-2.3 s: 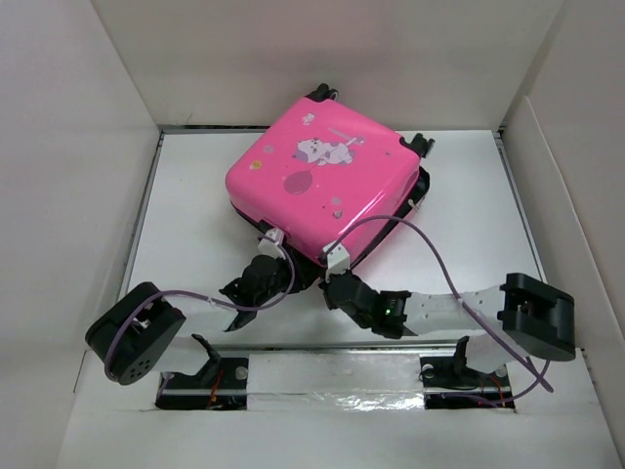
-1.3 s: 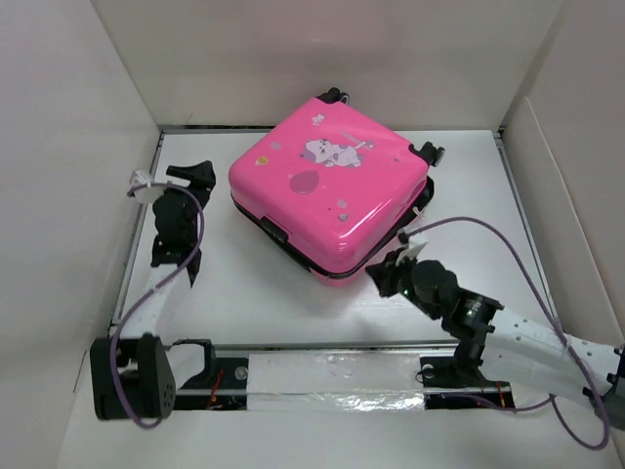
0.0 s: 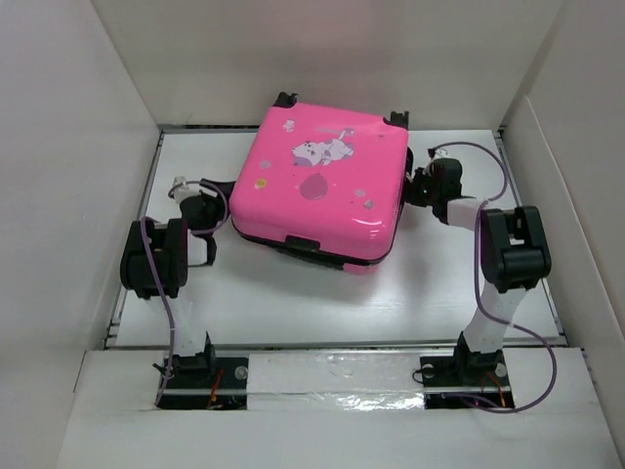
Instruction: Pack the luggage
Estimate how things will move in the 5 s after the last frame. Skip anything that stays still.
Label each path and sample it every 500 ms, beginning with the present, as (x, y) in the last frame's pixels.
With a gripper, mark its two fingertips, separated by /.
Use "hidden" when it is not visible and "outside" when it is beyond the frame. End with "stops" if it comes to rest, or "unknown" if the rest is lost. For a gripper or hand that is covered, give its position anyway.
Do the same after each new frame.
pink hard-shell suitcase: (320, 185) (323, 187) (327, 190) (327, 190) (327, 189) (326, 187) (326, 187) (329, 188) (335, 189) (342, 190) (340, 195)
robot's left gripper: (233, 196)/(239, 184) (235, 229)/(243, 217) (235, 226)/(245, 216) (236, 224)/(245, 215) (238, 229)/(246, 222) (240, 234)/(244, 231) (259, 256)/(261, 255) (266, 259)/(268, 258) (283, 271)/(286, 270) (290, 266)/(293, 265) (271, 277)/(286, 272)
robot's right gripper: (400, 192)/(400, 192) (393, 177)/(405, 178) (422, 231)/(422, 231) (413, 249)/(420, 249) (397, 241)/(407, 238) (401, 235)/(405, 234) (403, 237)/(403, 237) (404, 242)/(404, 242) (332, 270)/(332, 270) (277, 266)/(277, 266) (301, 289)/(305, 282)

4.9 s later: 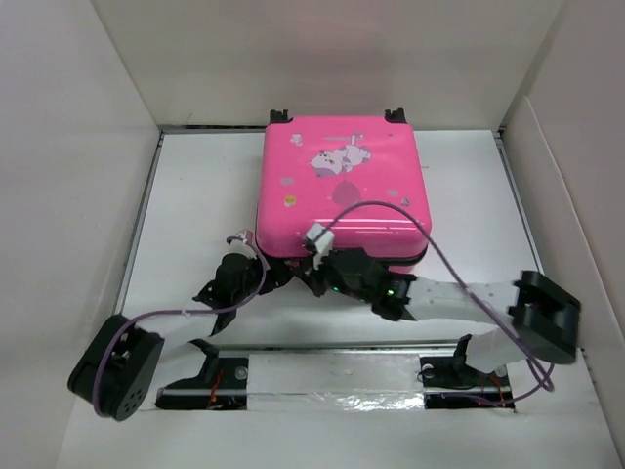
pink hard-shell suitcase: (343, 192) (328, 204) (340, 195) (354, 183) (356, 189) (358, 192) (350, 201) (347, 206) (366, 199) (364, 204) (354, 207)
robot's left gripper: (276, 272)/(290, 266) (257, 280)/(269, 276) (242, 285)/(263, 274) (262, 268)/(283, 260) (269, 281)/(288, 275) (265, 286)/(291, 280) (253, 284)/(274, 275) (264, 287)/(283, 282) (312, 257)/(334, 260) (275, 279)/(297, 275) (273, 281)/(293, 277)
robot's right gripper: (292, 274)/(292, 273) (361, 239)/(361, 239) (426, 194)/(429, 194) (424, 197)/(438, 197) (438, 189)/(438, 189) (370, 201)/(394, 189) (320, 245)/(339, 221) (315, 245)/(334, 221) (343, 224)/(344, 223) (320, 277)/(332, 256) (315, 288)/(318, 283)

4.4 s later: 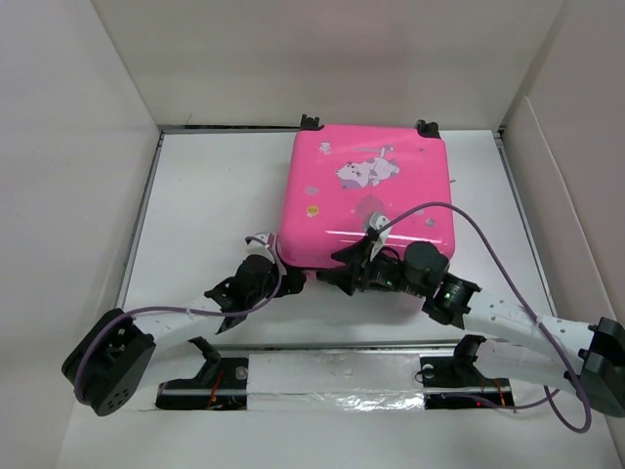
pink hard-shell suitcase: (366, 203) (356, 206) (353, 201) (350, 186) (340, 189) (316, 191) (315, 183) (314, 171) (312, 175) (314, 167) (317, 154)
robot's left gripper: (279, 278)/(302, 276) (272, 281)/(292, 276) (276, 279)/(296, 274) (285, 272)/(301, 262) (274, 290)/(292, 279) (257, 308)/(279, 298) (273, 289)/(292, 279) (282, 283)/(300, 274) (280, 293)/(298, 286) (266, 245)/(289, 237) (234, 173)/(247, 161)
robot's right gripper: (323, 268)/(334, 252) (317, 283)/(317, 281) (315, 281)/(323, 270) (337, 262)/(351, 249) (343, 267)/(362, 251) (331, 267)/(355, 249) (331, 243)/(355, 230) (335, 219)/(360, 206) (348, 180)/(374, 159) (380, 182)/(381, 182) (406, 188)/(417, 185)

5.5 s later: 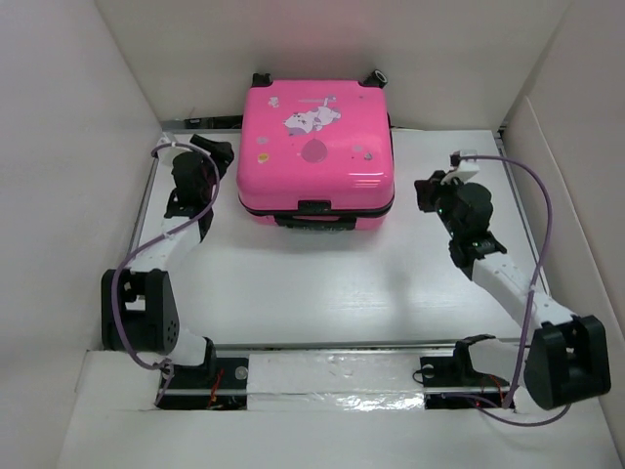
pink hard-shell suitcase: (315, 154) (315, 154) (330, 162) (363, 179) (336, 182) (331, 183) (331, 183) (328, 183) (327, 188) (330, 191) (335, 185)
robot's left gripper: (213, 160)/(224, 145) (227, 181)/(236, 166) (246, 206)/(256, 193) (301, 260)/(316, 254) (330, 269)/(345, 267) (278, 241)/(294, 236) (207, 164)/(219, 148) (240, 193)/(248, 177) (250, 233)/(260, 220) (264, 256)/(278, 246) (270, 242)/(284, 233)
robot's right gripper: (416, 180)/(419, 180) (392, 163)/(410, 168) (409, 179)/(416, 180) (455, 179)/(474, 185) (398, 146)/(419, 145) (419, 149)/(424, 149) (425, 155)/(437, 158) (393, 156)/(408, 157) (373, 145)/(388, 138) (360, 130)/(382, 122) (380, 97)/(382, 96)

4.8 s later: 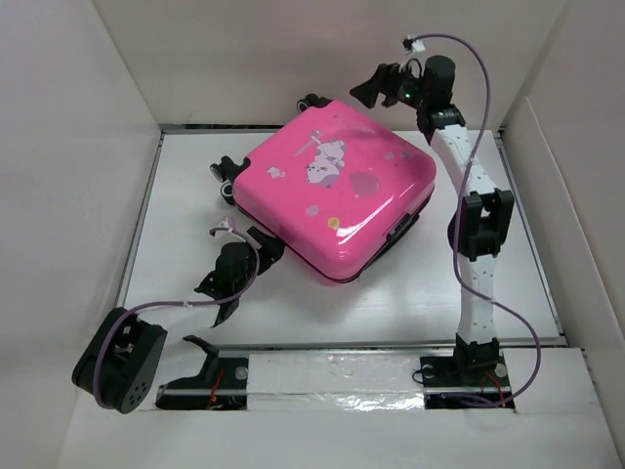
pink hard-shell suitcase: (332, 189) (338, 182) (338, 182) (337, 182) (337, 181) (339, 179) (350, 177) (389, 198) (408, 211) stops
robot's left gripper: (267, 250)/(281, 240) (267, 236)/(282, 227) (257, 218)/(270, 210) (281, 249)/(281, 249) (308, 258)/(308, 258) (318, 257)/(318, 257) (333, 258)/(333, 258) (322, 260)/(322, 260) (292, 207)/(312, 201) (312, 151)/(329, 140) (324, 142)/(339, 131)
robot's right gripper: (351, 90)/(371, 84) (352, 205)/(352, 205) (377, 264)/(384, 259) (366, 275)/(375, 268) (363, 265)/(372, 259) (367, 259)/(367, 259) (364, 268)/(364, 268) (335, 279)/(335, 279) (354, 303)/(354, 303) (351, 306)/(351, 306) (349, 306)/(349, 306)

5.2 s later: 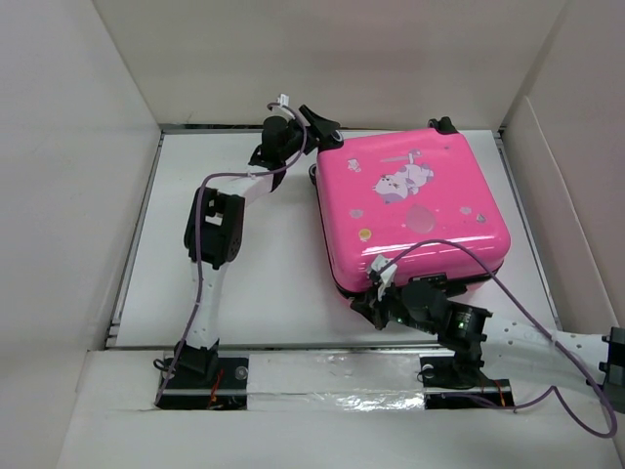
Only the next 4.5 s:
pink hard-shell suitcase: (409, 215) (410, 218) (389, 183) (394, 181) (395, 180) (396, 180) (395, 182) (386, 181) (377, 174) (375, 172)
robot's left gripper: (327, 136)/(337, 126) (320, 138)/(323, 132) (260, 202)/(260, 202) (267, 167)/(281, 158) (289, 151)/(308, 138) (290, 138)/(306, 122) (296, 132)/(305, 122) (267, 171)/(267, 170) (246, 171)/(246, 171) (319, 227)/(322, 227)
robot's right gripper: (349, 306)/(349, 306) (360, 306)/(360, 306) (378, 268)/(378, 268) (404, 264)/(404, 264) (404, 270)/(406, 269) (401, 272)/(404, 270) (399, 266)/(421, 258) (417, 247)/(443, 243) (398, 236)/(411, 230) (402, 272)/(420, 268)

